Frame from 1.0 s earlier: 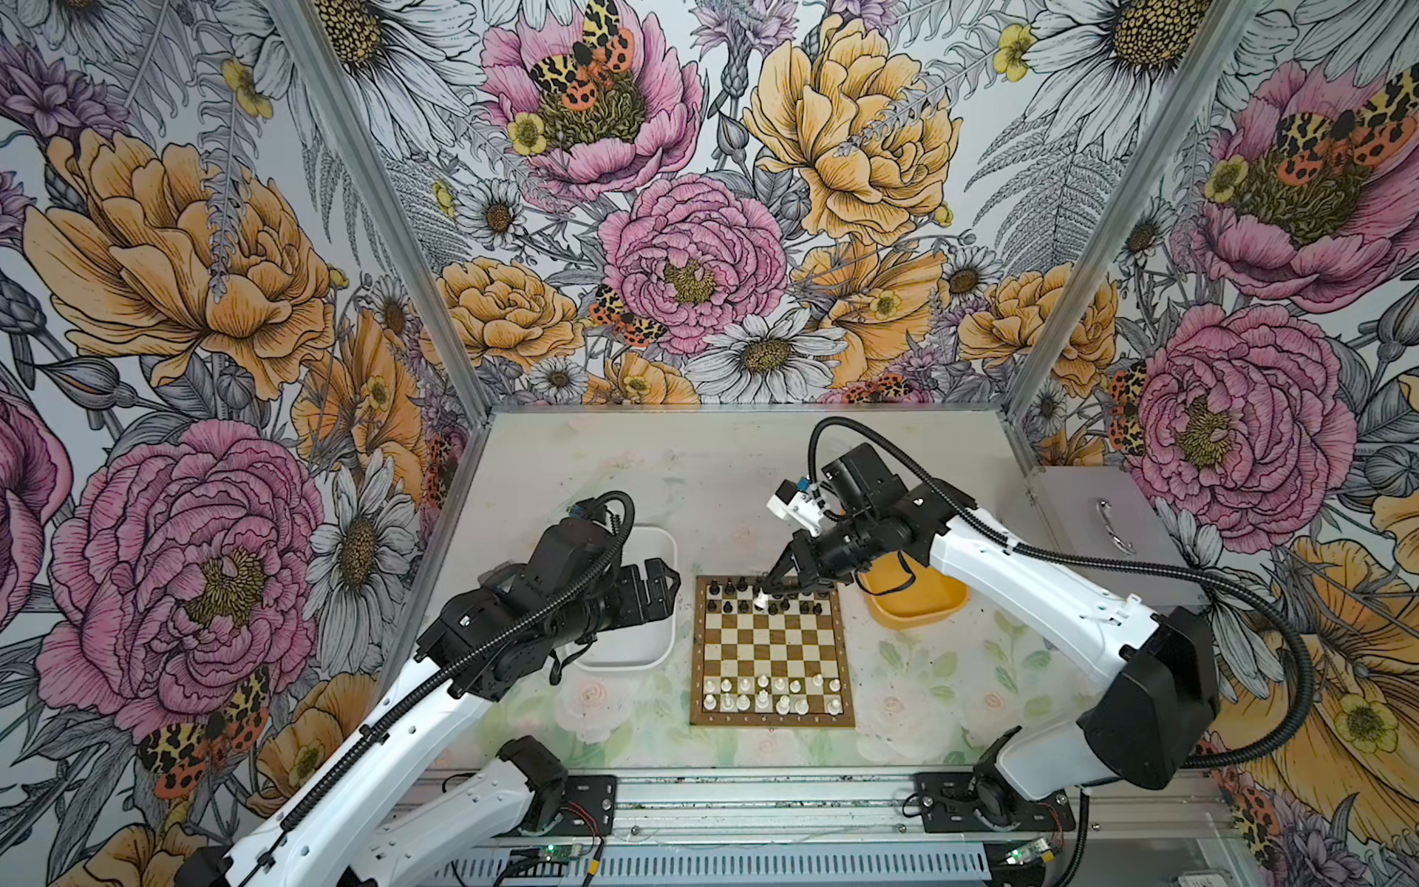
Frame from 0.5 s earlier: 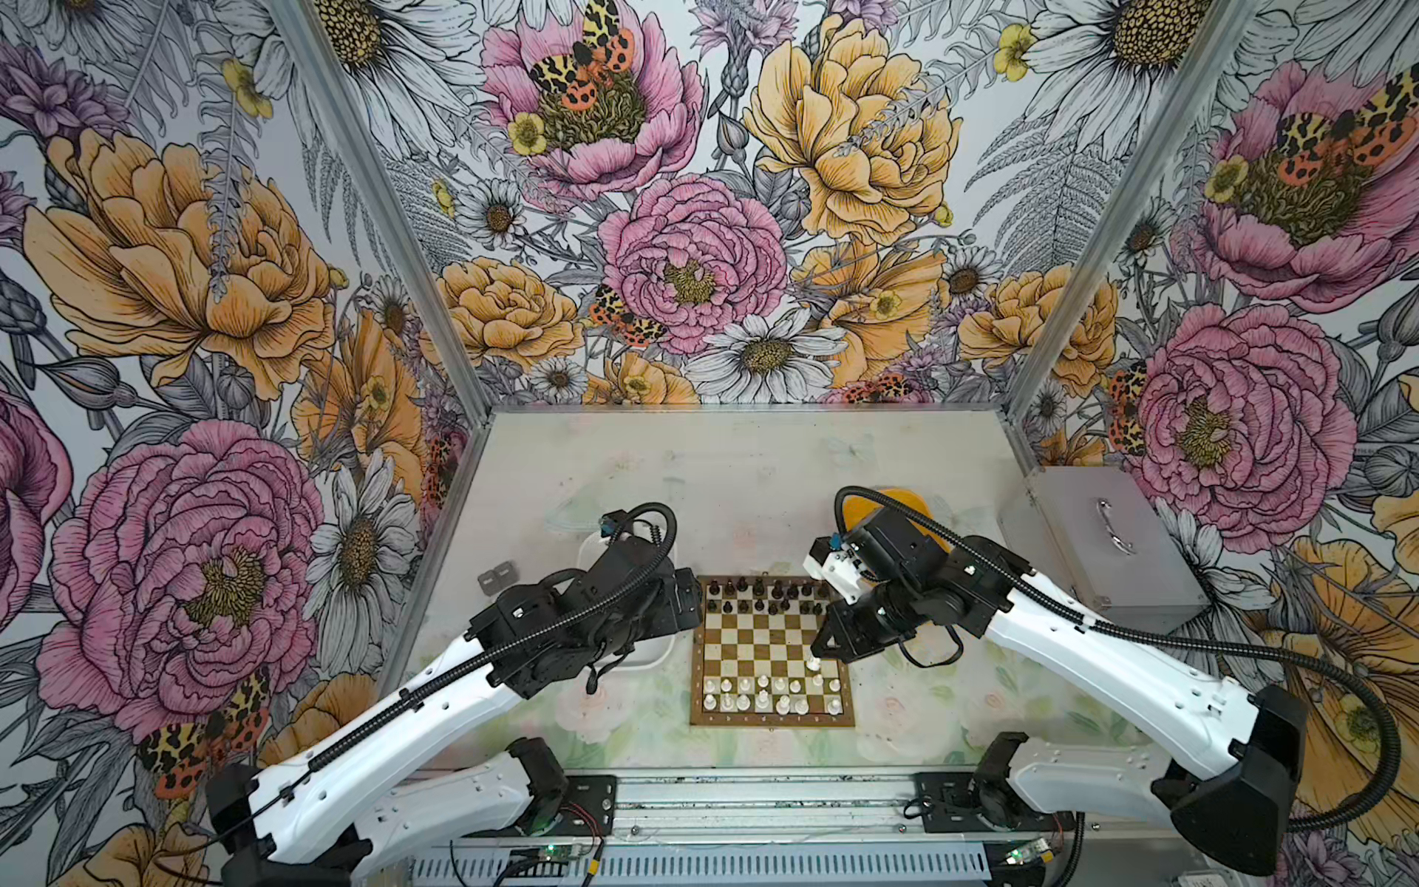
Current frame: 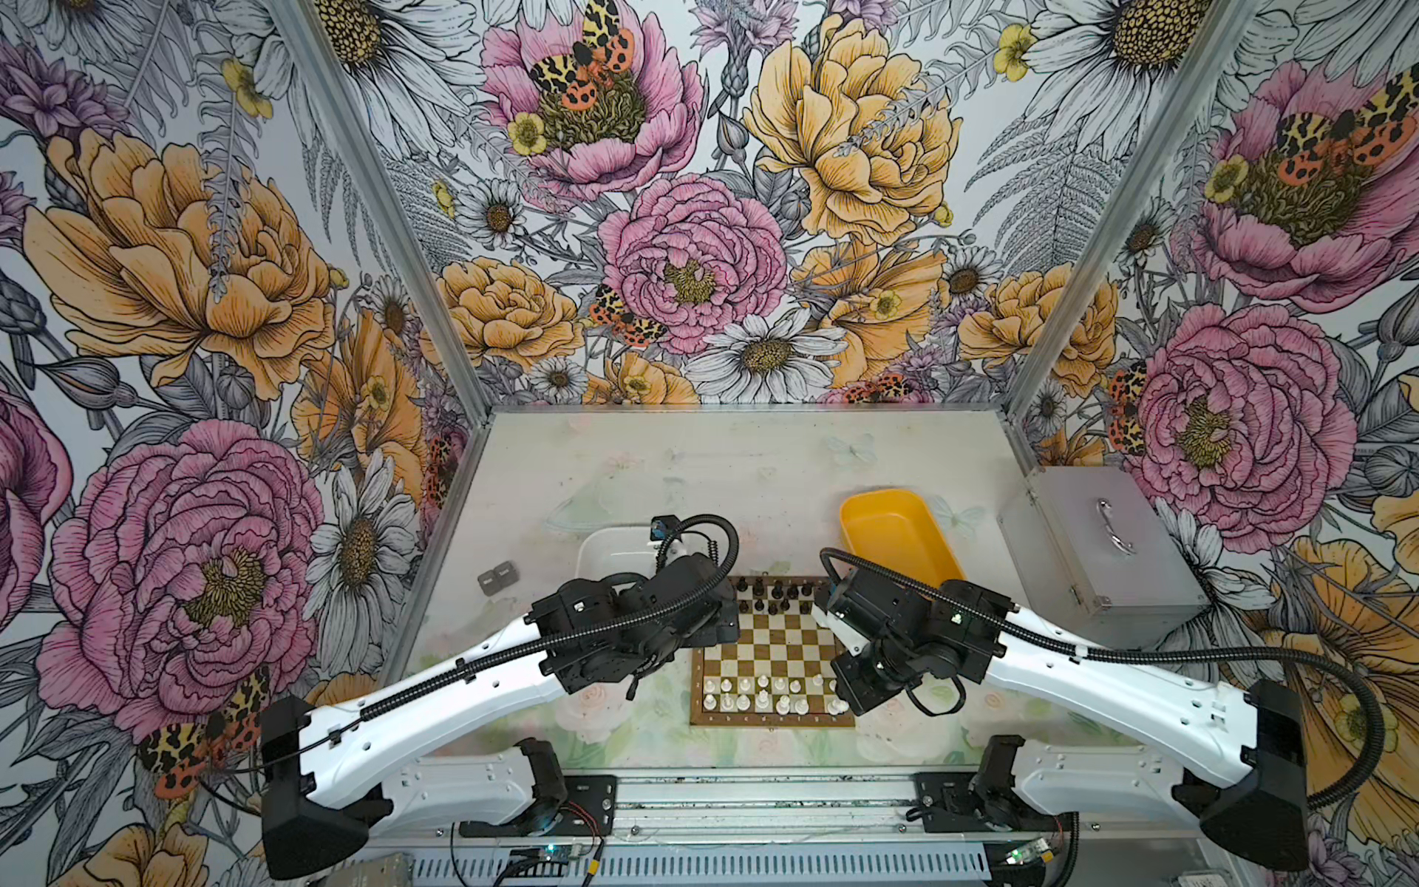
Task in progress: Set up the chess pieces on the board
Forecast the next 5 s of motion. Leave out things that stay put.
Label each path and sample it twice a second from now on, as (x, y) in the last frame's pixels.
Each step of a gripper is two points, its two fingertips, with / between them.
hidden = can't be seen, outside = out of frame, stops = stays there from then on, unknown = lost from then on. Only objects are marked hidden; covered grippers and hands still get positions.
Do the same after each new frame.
robot's right gripper: (840, 692)/(844, 690) (833, 690)/(837, 688) (820, 688)/(823, 687) (822, 694)/(825, 692) (816, 694)/(819, 692) stops

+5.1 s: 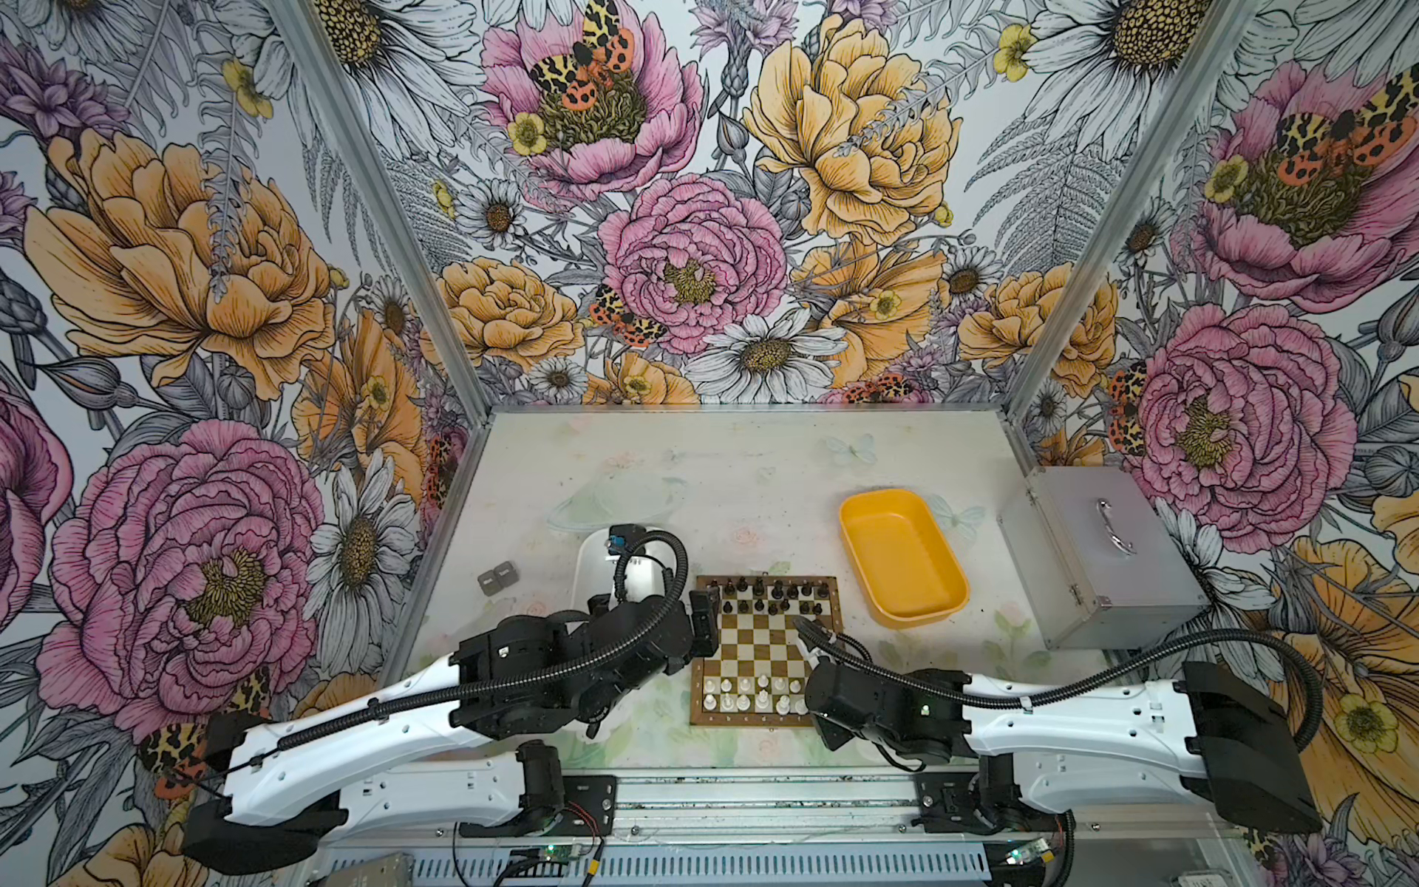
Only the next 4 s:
robot's left gripper: (649, 597)/(717, 596) (650, 596)/(718, 596) (586, 557)/(657, 548) (496, 564)/(567, 542) (484, 564)/(548, 536) (491, 559)/(549, 533) (497, 541)/(553, 519) (519, 518)/(575, 506) (523, 520)/(578, 509)
robot's right gripper: (808, 701)/(822, 692) (803, 691)/(820, 680) (840, 571)/(906, 541) (953, 570)/(1033, 563) (943, 562)/(1019, 560) (939, 556)/(1003, 565) (936, 525)/(995, 534) (922, 511)/(978, 513) (920, 514)/(974, 515)

